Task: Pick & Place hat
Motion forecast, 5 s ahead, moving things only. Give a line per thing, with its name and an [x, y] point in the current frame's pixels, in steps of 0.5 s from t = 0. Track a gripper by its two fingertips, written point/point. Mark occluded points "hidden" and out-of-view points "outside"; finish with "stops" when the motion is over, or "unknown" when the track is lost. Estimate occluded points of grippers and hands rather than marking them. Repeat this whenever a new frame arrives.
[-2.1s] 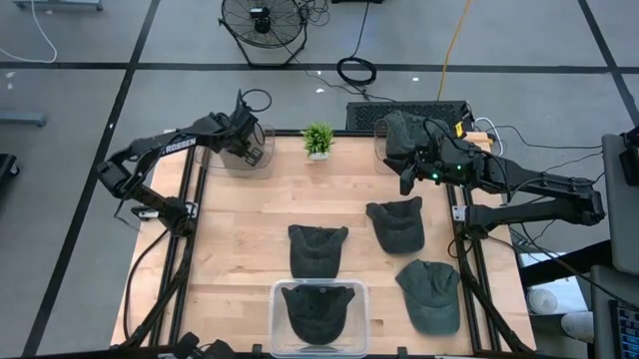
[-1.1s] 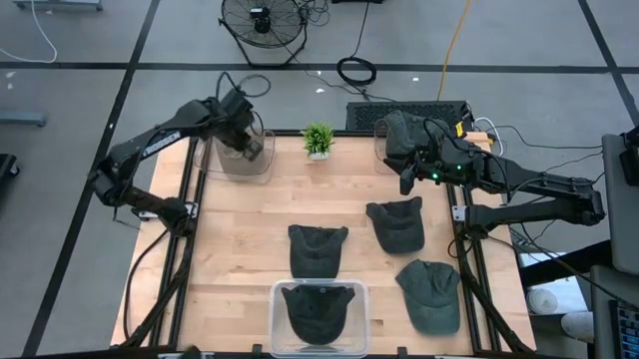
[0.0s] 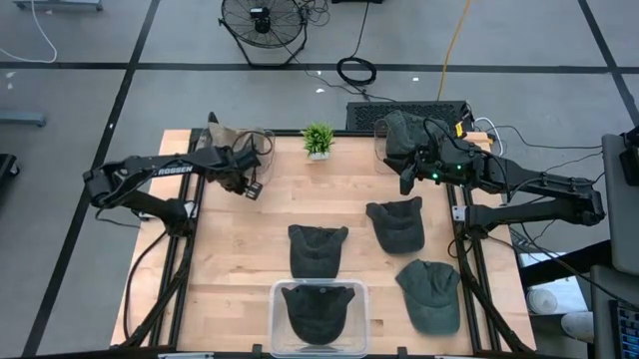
robot's left gripper: [240, 187]/[242, 188] [240, 173]/[242, 173] [238, 166]/[241, 166] [242, 166]/[244, 166] [237, 161]/[239, 161] [244, 167]/[245, 167] [254, 165]/[255, 165] [277, 160]/[277, 161] [282, 154]/[283, 155] [280, 141]/[281, 142] [278, 146]/[278, 149]
robot's right gripper: [384, 159]/[387, 156] [384, 159]/[387, 156] [385, 157]/[388, 154] [386, 153]/[389, 151] [384, 159]/[387, 156] [393, 170]/[394, 167] [394, 189]/[394, 185] [391, 192]/[391, 188] [386, 186]/[387, 183] [361, 173]/[364, 170] [357, 144]/[360, 143]

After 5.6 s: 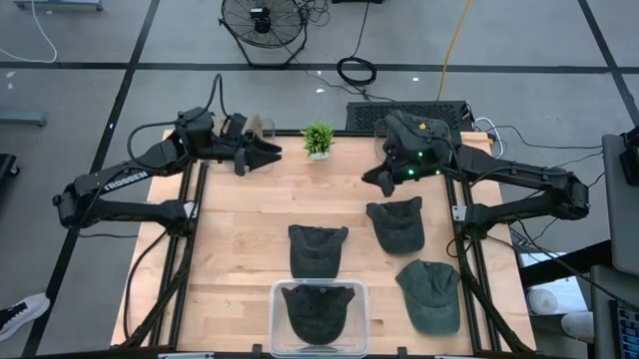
green cap: [430, 296] [430, 296] [430, 296] [430, 296] [430, 296] [430, 296] [430, 296] [430, 296] [431, 295] [430, 280] [426, 268]
robot's left gripper: [282, 150]/[281, 158] [276, 157]/[279, 167] [286, 197]/[288, 210] [288, 194]/[291, 206] [284, 197]/[287, 209] [273, 204]/[276, 216] stops
robot's right gripper: [361, 177]/[363, 175] [369, 188]/[370, 184] [399, 236]/[400, 229] [425, 269]/[427, 259] [438, 297]/[438, 285] [438, 313]/[436, 296] [436, 312]/[435, 297] [435, 309]/[434, 301] [434, 310]/[434, 310] [437, 288]/[437, 288] [433, 279]/[433, 279]

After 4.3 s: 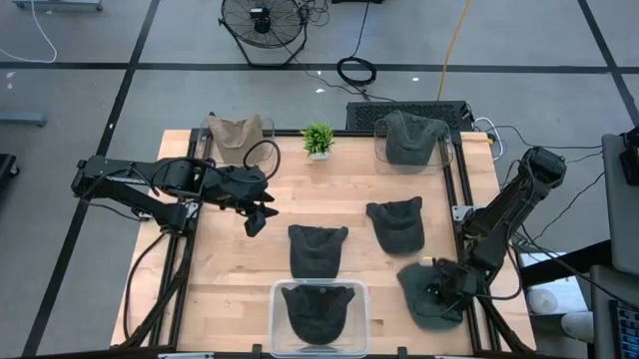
green cap: [431, 294] [428, 273] [426, 261] [417, 223] [407, 172] [410, 158] [412, 145] [414, 135] stops
robot's left gripper: [275, 200]/[279, 213] [275, 200]/[279, 213] [275, 200]/[279, 213] [275, 201]/[279, 213] [287, 196]/[291, 208] [287, 210]/[288, 222] [287, 210]/[290, 220] [293, 203]/[296, 211] [294, 198]/[297, 205] [294, 195]/[297, 201] [296, 187]/[300, 192]
robot's right gripper: [436, 302]/[436, 301] [432, 286]/[432, 286] [433, 272]/[433, 272] [421, 235]/[421, 235] [405, 184]/[405, 184] [407, 154]/[407, 154] [415, 139]/[415, 139] [415, 146]/[415, 145] [413, 154]/[415, 151] [413, 150]/[417, 143] [423, 135]/[429, 133]

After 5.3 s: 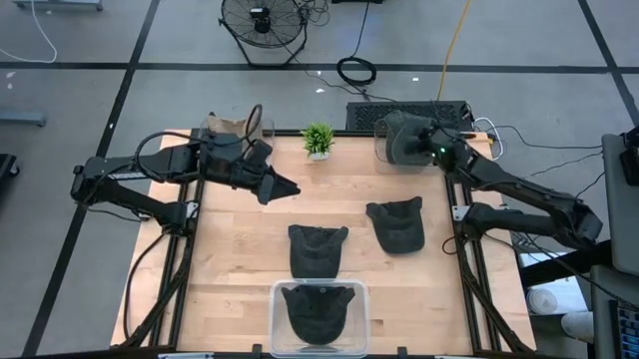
robot's left gripper: [297, 186]/[300, 191] [298, 187]/[301, 191] [298, 180]/[301, 184] [300, 170]/[304, 174] [300, 168]/[304, 171] [300, 167]/[304, 172] [302, 157]/[305, 166] [300, 203]/[300, 215] [311, 237]/[307, 250] [311, 241]/[308, 259] [312, 240]/[311, 251]
robot's right gripper: [416, 129]/[422, 128] [393, 141]/[397, 139] [395, 138]/[399, 136] [413, 139]/[418, 138] [413, 142]/[418, 140] [416, 144]/[421, 143] [410, 128]/[414, 126] [394, 190]/[395, 187] [396, 214]/[397, 211] [397, 227]/[398, 224] [397, 229]/[399, 226]

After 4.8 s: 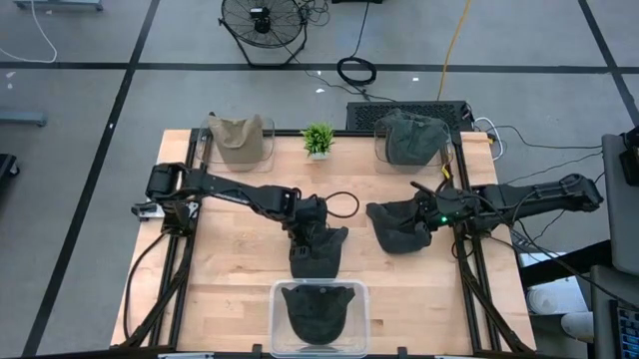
black cap: [316, 251] [316, 251] [316, 251] [317, 239] [320, 262] [317, 292] [322, 301] [326, 305] [329, 290] [325, 288] [322, 290]
translucent white plastic bin: [318, 318] [318, 318] [318, 318] [318, 318] [318, 318] [319, 318] [320, 315] [322, 311] [325, 304] stops
black cap: [318, 312] [318, 312] [318, 312] [318, 312] [318, 312] [318, 312] hidden hidden [326, 300] stops
robot's left gripper: [311, 239]/[311, 253] [308, 243]/[308, 253] [307, 251]/[307, 252] [313, 235]/[313, 235] [304, 262]/[304, 262] [306, 293]/[306, 293] [310, 320]/[310, 320] [317, 299]/[317, 300] [320, 282]/[320, 282] [309, 283]/[309, 284] [312, 288]/[312, 289]
robot's right gripper: [397, 230]/[399, 227] [397, 223]/[398, 220] [394, 224]/[396, 221] [392, 223]/[393, 222] [383, 230]/[383, 230] [383, 230]/[383, 230] [384, 234]/[384, 234] [385, 239]/[385, 239] [393, 257]/[393, 257] [393, 247]/[393, 247] [390, 236]/[390, 236]

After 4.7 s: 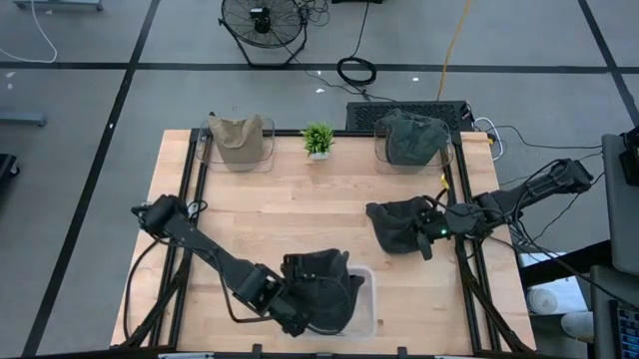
robot's left gripper: [312, 292]/[312, 293] [309, 289]/[309, 289] [315, 299]/[315, 300] [323, 319]/[321, 330] [331, 303]/[329, 313] [341, 291]/[340, 301] [340, 296]/[340, 306] [345, 280]/[346, 290] [341, 272]/[342, 283] [339, 196]/[343, 205] [325, 189]/[327, 199]
robot's right gripper: [391, 240]/[391, 240] [390, 236]/[390, 236] [391, 234]/[391, 234] [393, 235]/[393, 235] [393, 235]/[393, 235] [392, 232]/[392, 232] [391, 231]/[391, 231] [388, 224]/[388, 224] [392, 228]/[392, 227] [400, 228]/[401, 222] [393, 225]/[396, 215]

